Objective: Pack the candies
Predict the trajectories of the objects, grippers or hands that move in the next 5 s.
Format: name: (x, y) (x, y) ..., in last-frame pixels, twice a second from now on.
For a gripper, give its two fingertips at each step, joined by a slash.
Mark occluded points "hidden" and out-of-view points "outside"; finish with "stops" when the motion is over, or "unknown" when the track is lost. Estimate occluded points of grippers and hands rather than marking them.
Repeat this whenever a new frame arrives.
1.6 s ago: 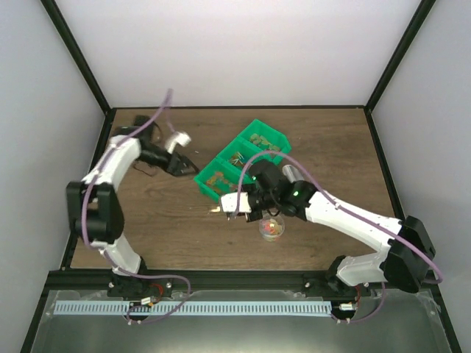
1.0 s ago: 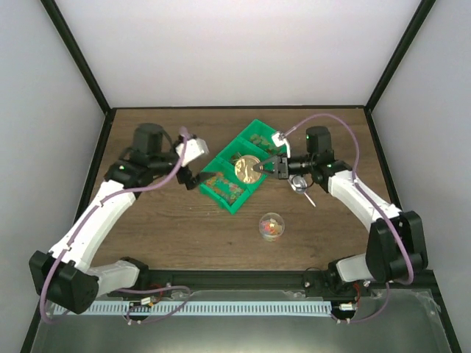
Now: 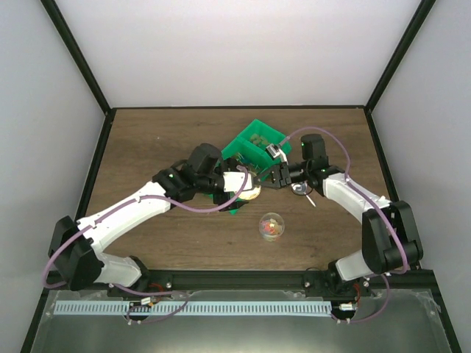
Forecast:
gold jar lid: (248, 187) (249, 188) (250, 189) (249, 194) (246, 201) (242, 201) (230, 208) (227, 221) (232, 228) (236, 231) (237, 231)
clear candy jar: (272, 227) (272, 227) (272, 227) (272, 227) (272, 227) (270, 228) (251, 231) (238, 234) stops
robot's left gripper: (246, 172)/(248, 203) (248, 172)/(250, 201) (249, 174)/(250, 202) (249, 182)/(250, 209) (246, 189)/(248, 215) (242, 188)/(244, 213) (228, 196)/(229, 221) (231, 212)/(228, 237) (237, 216)/(234, 240) (239, 219)/(236, 243) (241, 219)/(237, 243)
robot's right gripper: (253, 181)/(253, 182) (253, 182)/(253, 182) (255, 181)/(254, 184) (285, 173)/(289, 176) (291, 214)/(294, 199) (283, 233)/(281, 219) (262, 237)/(258, 223) (257, 228)/(257, 213) (255, 209)/(261, 199) (255, 217)/(261, 209) (255, 220)/(262, 213)

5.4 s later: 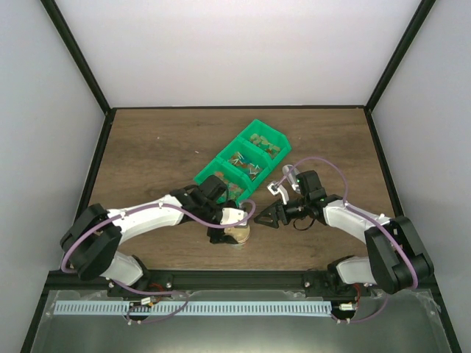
robot's left gripper: (240, 219)/(237, 243) (241, 223)/(236, 247) (242, 222)/(237, 246) (241, 220)/(237, 244) (240, 220)/(236, 244) (240, 219)/(236, 246) (239, 217)/(235, 242) (243, 226)/(241, 235) (242, 224)/(240, 235) (232, 178)/(239, 207) (210, 162)/(228, 184)
robot's right gripper: (255, 220)/(262, 214) (255, 220)/(262, 214) (255, 221)/(261, 215) (255, 221)/(261, 215) (255, 221)/(261, 215) (255, 221)/(261, 215) (255, 221)/(261, 215) (256, 217)/(263, 212) (257, 212)/(265, 204) (256, 198)/(267, 183) (247, 234)/(260, 215)

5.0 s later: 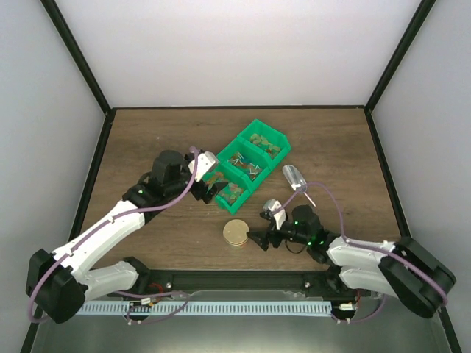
gold jar lid: (236, 232) (236, 232) (234, 232) (229, 234) (223, 230) stops
clear candy jar: (237, 235) (237, 235) (235, 235) (230, 235) (224, 232) stops
robot's left gripper: (210, 162)/(228, 184) (211, 160)/(228, 182) (210, 159)/(227, 182) (208, 180)/(218, 204) (206, 193)/(211, 220) (212, 211)/(212, 238) (216, 216)/(216, 243) (221, 215)/(221, 243) (220, 217)/(221, 242) (222, 216)/(221, 242) (220, 219)/(219, 247)
robot's right gripper: (247, 234)/(260, 215) (241, 244)/(251, 220) (238, 252)/(247, 227) (229, 249)/(233, 224) (225, 248)/(230, 220) (224, 246)/(230, 220) (223, 244)/(229, 218) (222, 242)/(228, 219) stops

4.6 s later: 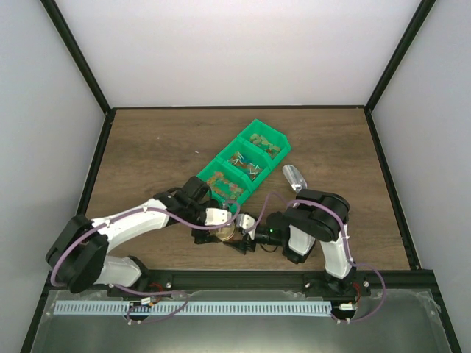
robot's left gripper: (222, 216)/(220, 242) (221, 219)/(221, 246) (227, 224)/(227, 236) (226, 215)/(226, 238) (222, 213)/(222, 241) (220, 216)/(221, 243) (223, 218)/(223, 243) (227, 219)/(221, 243) (225, 216)/(217, 241) (218, 212)/(222, 238) (219, 203)/(229, 227)

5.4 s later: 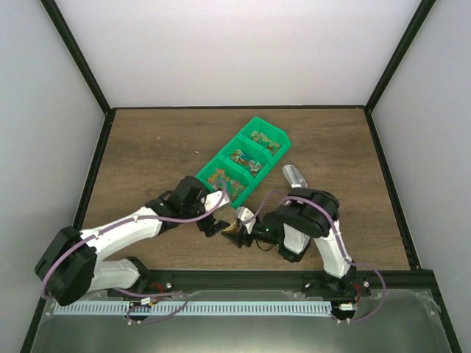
robot's left gripper: (219, 202)/(230, 225) (220, 193)/(232, 216) (225, 198)/(235, 222) (228, 204)/(235, 228) (228, 207)/(232, 230) (229, 214)/(223, 237) (223, 209)/(219, 235) (221, 196)/(231, 218) (222, 198)/(235, 218) (223, 200)/(235, 221) (223, 203)/(233, 223)
robot's right gripper: (222, 232)/(232, 213) (226, 227)/(236, 209) (227, 230)/(237, 211) (226, 231)/(235, 212) (225, 234)/(233, 214) (224, 242)/(229, 221) (222, 238)/(228, 218) (223, 225)/(233, 207) (224, 224)/(235, 207) (224, 225)/(235, 208) (223, 228)/(233, 210)

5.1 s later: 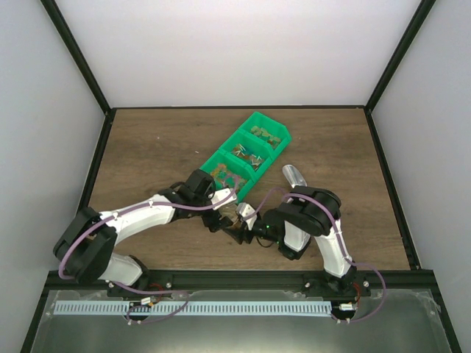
gold jar lid: (229, 214) (224, 226) (224, 222) stops
clear candy jar: (231, 218) (225, 229) (225, 225) stops
robot's left gripper: (224, 203)/(232, 224) (225, 214)/(223, 237) (222, 207)/(220, 233) (220, 205)/(226, 230) (220, 205)/(228, 227) (222, 207)/(225, 230) (229, 208)/(220, 233) (218, 204)/(219, 232) (223, 219)/(222, 232) (224, 223)/(223, 231) (221, 224)/(219, 231)
robot's right gripper: (223, 229)/(232, 211) (222, 241)/(227, 220) (220, 238)/(226, 218) (218, 231)/(226, 212) (218, 231)/(226, 212) (218, 233)/(226, 214) stops

